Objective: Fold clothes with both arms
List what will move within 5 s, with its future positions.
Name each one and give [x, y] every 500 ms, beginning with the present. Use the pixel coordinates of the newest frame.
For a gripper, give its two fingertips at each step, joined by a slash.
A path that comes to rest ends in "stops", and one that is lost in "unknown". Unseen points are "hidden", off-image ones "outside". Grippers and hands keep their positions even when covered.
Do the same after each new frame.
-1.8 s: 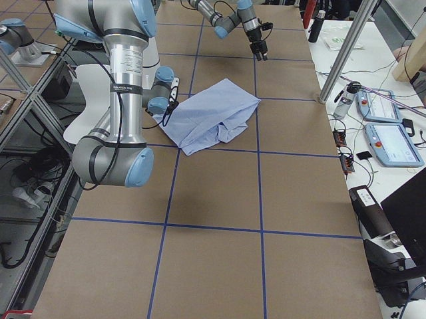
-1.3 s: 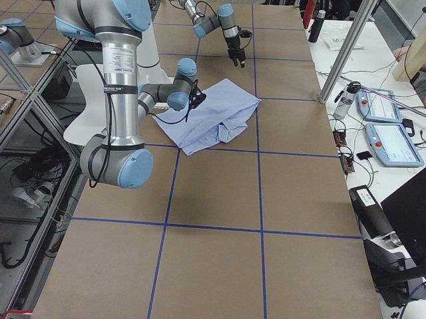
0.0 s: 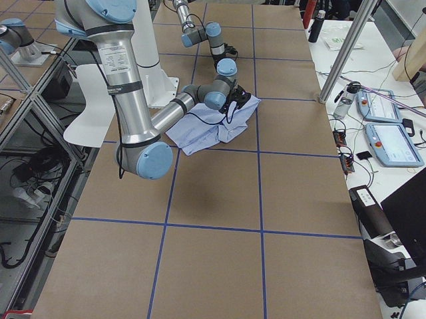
light blue shirt: [210, 115] [216, 111] [225, 106] [242, 98] stops
robot's left gripper: [223, 80]/[228, 82] [227, 81]/[228, 81] [250, 73]/[250, 73] [279, 73]/[279, 74] [279, 68]/[284, 70] [273, 50]/[276, 52] [270, 46]/[274, 49] stops
robot's right gripper: [237, 102]/[226, 113] [237, 102]/[226, 113] [237, 101]/[226, 113] [237, 98]/[226, 110] [231, 92]/[223, 105] [220, 93]/[216, 105] [213, 96]/[213, 106] [212, 104]/[214, 113] [212, 115]/[216, 123] [212, 113]/[214, 121] [212, 100]/[206, 110]

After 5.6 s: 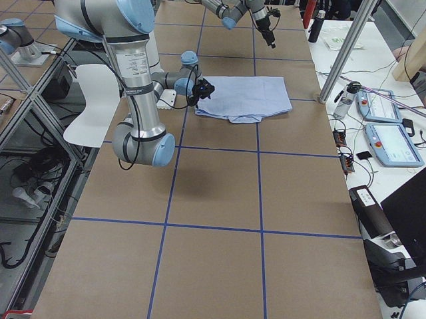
robot's left gripper: [270, 46]/[274, 48] [270, 45]/[273, 47] [270, 45]/[273, 47] [269, 46]/[273, 48] [269, 46]/[273, 48] [269, 46]/[273, 48] [264, 47]/[269, 49] [230, 61]/[236, 61] [204, 75]/[209, 76] [196, 79]/[200, 80] [197, 80]/[197, 80]
robot's right gripper: [209, 100]/[198, 108] [209, 105]/[198, 112] [210, 105]/[200, 111] [207, 107]/[196, 113] [204, 107]/[194, 113] [200, 109]/[199, 110] [200, 108]/[199, 108] stops

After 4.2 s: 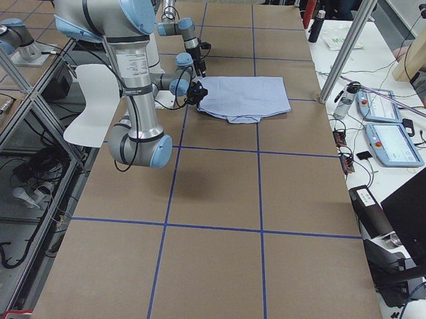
light blue shirt: [243, 98] [243, 97] [243, 97] [247, 96] [251, 97] [256, 97] [260, 98] [262, 98] stops
robot's left gripper: [200, 77]/[205, 78] [196, 79]/[199, 80] [197, 78]/[197, 78] [210, 69]/[210, 69] [233, 61]/[233, 61] [250, 63]/[250, 63] [259, 67]/[259, 67] [268, 71]/[268, 71] [273, 74]/[273, 74] [275, 75]/[275, 75] [275, 71]/[282, 71]
robot's right gripper: [199, 107]/[198, 107] [199, 106]/[198, 107] [199, 105]/[198, 105] [206, 99]/[206, 99] [227, 96]/[227, 97] [249, 97]/[248, 97] [262, 96]/[261, 96] [270, 100]/[270, 101] [274, 102]/[274, 103] [278, 105]/[277, 105] [291, 97]/[283, 103]

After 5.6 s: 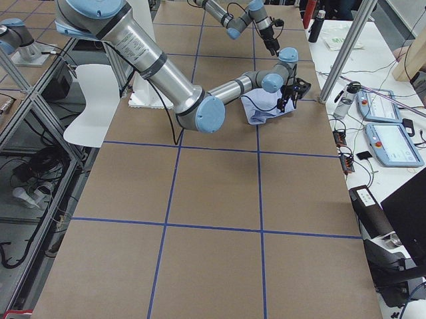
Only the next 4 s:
robot's left gripper: [275, 58]/[280, 58] [264, 37]/[264, 42] [256, 11]/[251, 17] outside/[243, 3] outside outside stops
robot's right gripper: [293, 99]/[283, 110] [284, 121]/[280, 135] [264, 151]/[265, 168] [245, 181]/[249, 202] [235, 188]/[238, 209] [232, 187]/[236, 209] [231, 189]/[234, 211] [231, 180]/[235, 202] [232, 179]/[236, 200]

